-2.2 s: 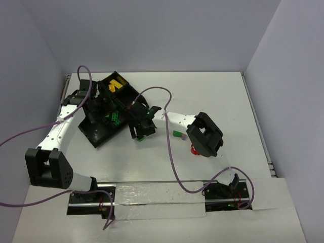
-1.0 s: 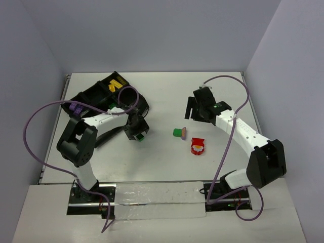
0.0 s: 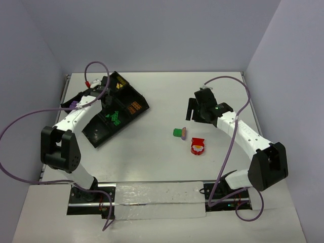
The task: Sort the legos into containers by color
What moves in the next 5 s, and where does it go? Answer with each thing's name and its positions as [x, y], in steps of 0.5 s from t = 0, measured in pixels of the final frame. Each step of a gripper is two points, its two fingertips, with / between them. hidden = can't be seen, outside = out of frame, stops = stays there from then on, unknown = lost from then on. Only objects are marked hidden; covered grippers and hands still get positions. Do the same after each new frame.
green brick: [176, 132] [176, 132] [175, 131] [175, 130] [172, 125] [167, 120] [163, 121] [162, 122] [157, 120] [146, 117] [139, 118]
green brick: [180, 133] [180, 133] [179, 132] [178, 130] [176, 126] [171, 121] [168, 121] [167, 122] [162, 120] [150, 117] [143, 117]
purple and orange lego piece: [184, 134] [184, 134] [183, 133] [182, 132] hidden hidden hidden hidden hidden [175, 121] hidden
robot's left gripper: [109, 113]/[113, 110] [104, 109]/[115, 104] [111, 106]/[122, 101] [116, 109]/[127, 104] [127, 111]/[141, 106] [152, 126]/[161, 121] [157, 126]/[164, 122] [161, 126]/[164, 124] [160, 123]/[163, 121] [147, 121]/[150, 119] [136, 122]/[139, 119]
robot's right gripper: [188, 117]/[202, 119] [187, 121]/[201, 123] [180, 134]/[190, 134] [180, 135]/[185, 134] [181, 132]/[184, 132] [174, 128]/[177, 127] [169, 126]/[172, 125] [169, 128]/[171, 127] [168, 126]/[171, 126] [174, 127]/[177, 127] [172, 139]/[176, 138]

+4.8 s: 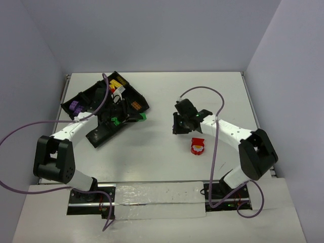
green brick: [140, 117] [137, 119] [141, 117] [141, 114] [141, 114] [141, 115] hidden hidden [106, 113] stops
green brick: [144, 116] [141, 118] [145, 117] [146, 114] [145, 114] [145, 115] [159, 114] hidden hidden hidden hidden
robot's left gripper: [139, 120]/[143, 117] [135, 122]/[138, 119] [142, 120]/[144, 118] [142, 115]/[143, 115] [142, 116]/[142, 116] [142, 116]/[142, 116] [139, 115]/[140, 115] [110, 113]/[115, 111] [104, 113]/[111, 110] [97, 100]/[109, 94] [94, 98]/[106, 91]
robot's right gripper: [174, 133]/[177, 133] [168, 140]/[179, 139] [154, 119]/[161, 117] [148, 120]/[153, 118] [144, 116]/[148, 114] [144, 115]/[146, 115] [158, 113]/[161, 114] [170, 116]/[175, 117] [171, 121]/[177, 121] [147, 114]/[152, 113] [121, 108]/[127, 107]

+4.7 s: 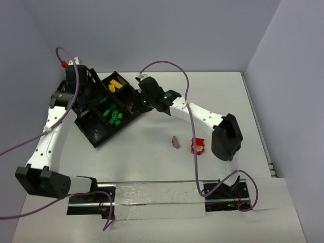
purple and orange lego piece: [175, 142] [175, 142] [175, 142] [175, 142] [175, 142] [175, 142] [175, 143] [141, 127] [90, 103] [79, 106] [83, 109]
robot's left gripper: [93, 94]/[105, 87] [94, 100]/[106, 93] [94, 102]/[106, 95] [97, 106]/[108, 100] [139, 121]/[151, 119] [164, 139]/[175, 139] [171, 143]/[179, 143] [167, 138]/[171, 138] [87, 97]/[90, 95] [74, 105]/[77, 102] [73, 105]/[80, 96]
robot's right gripper: [133, 110]/[139, 108] [113, 106]/[118, 105] [105, 108]/[117, 106] [153, 115]/[167, 113] [186, 127]/[200, 129] [197, 119]/[212, 122] [197, 119]/[211, 123] [197, 118]/[212, 121] stops

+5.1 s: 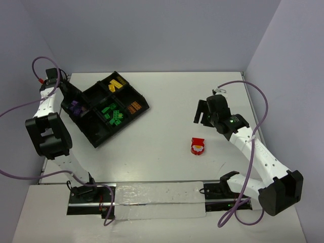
red flower-print lego piece: [197, 150] [197, 150] [197, 150] [197, 150] [197, 150] [192, 146] [180, 141] [168, 137] [167, 138] [167, 138] [165, 136]
red brick: [198, 140] [198, 140] hidden hidden [198, 140] hidden hidden [161, 132] [159, 132] [158, 132] [156, 129]
red curved brick: [198, 144] [198, 144] [198, 144] hidden [198, 144] hidden hidden [164, 134] [162, 134] [161, 135] [159, 132]
robot's left gripper: [73, 105]/[80, 96] [95, 98]/[104, 92] [110, 103]/[119, 98] [115, 106]/[124, 102] [116, 106]/[125, 103] [120, 108]/[129, 105] [138, 117]/[147, 115] [149, 125]/[156, 122] [154, 131]/[160, 128] [161, 132]/[163, 131] [158, 130]/[161, 128]
robot's right gripper: [196, 117]/[211, 120] [199, 130]/[213, 135] [188, 142]/[204, 145] [188, 143]/[204, 146] [190, 145]/[207, 149] [191, 149]/[202, 151] [169, 140]/[181, 137] [164, 143]/[175, 138] [161, 142]/[172, 137] [161, 143]/[172, 137] [162, 141]/[176, 135]

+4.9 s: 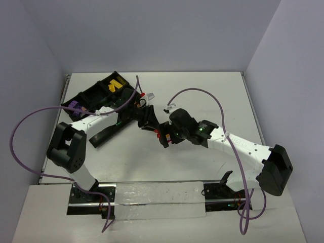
red flower-print lego piece: [167, 138] [154, 124] [154, 118] [153, 115] [153, 118] [155, 125] [171, 133] [169, 138] [167, 139] stops
red brick: [157, 131] [147, 117] [146, 111] [145, 108] [144, 108] [137, 104] [128, 109] [127, 110] [130, 107] [135, 100] [136, 97]
red curved brick: [160, 134] [150, 119] [149, 114] [148, 111] [148, 110] [141, 107] [132, 112] [131, 113] [133, 110] [138, 104] [140, 100]
robot's left gripper: [159, 130]/[162, 129] [146, 119]/[149, 117] [144, 111]/[146, 109] [144, 110]/[145, 108] [143, 110]/[145, 108] [136, 106]/[138, 104] [127, 112]/[130, 110] [126, 112]/[129, 110] [127, 110]/[130, 108] [135, 101]/[136, 99] [135, 100]/[136, 98]
robot's right gripper: [161, 142]/[176, 135] [170, 126]/[183, 126] [161, 118]/[167, 123] [156, 113]/[160, 119] [152, 112]/[153, 114] [155, 121]/[156, 123] [170, 129]/[175, 130] [167, 139]/[173, 139] [153, 121]/[166, 121] [144, 107]/[150, 109] [142, 98]/[145, 102]

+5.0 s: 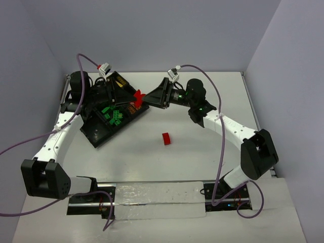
red brick: [136, 97] [136, 97] [135, 98] [110, 112] [87, 125] [95, 131] [98, 134] stops
red curved brick: [140, 100] [139, 102] [140, 106] [150, 113] [159, 119] [153, 121] [145, 118] [139, 117] [135, 119] stops
robot's left gripper: [135, 100]/[136, 98] [135, 101]/[136, 100] [133, 101]/[134, 100] [101, 105]/[104, 101] [85, 126]/[88, 121] [88, 127]/[97, 117] [125, 116]/[128, 114] [134, 120]/[134, 120] [137, 118]/[137, 118] stops
robot's right gripper: [142, 98]/[145, 102] [139, 98]/[141, 100] [142, 101]/[143, 103] [153, 110]/[157, 112] [159, 114]/[163, 115] [153, 113]/[158, 114] [144, 116]/[147, 116] [138, 110]/[140, 111] [133, 114]/[135, 114] [133, 112]/[137, 113] [142, 98]/[150, 102]

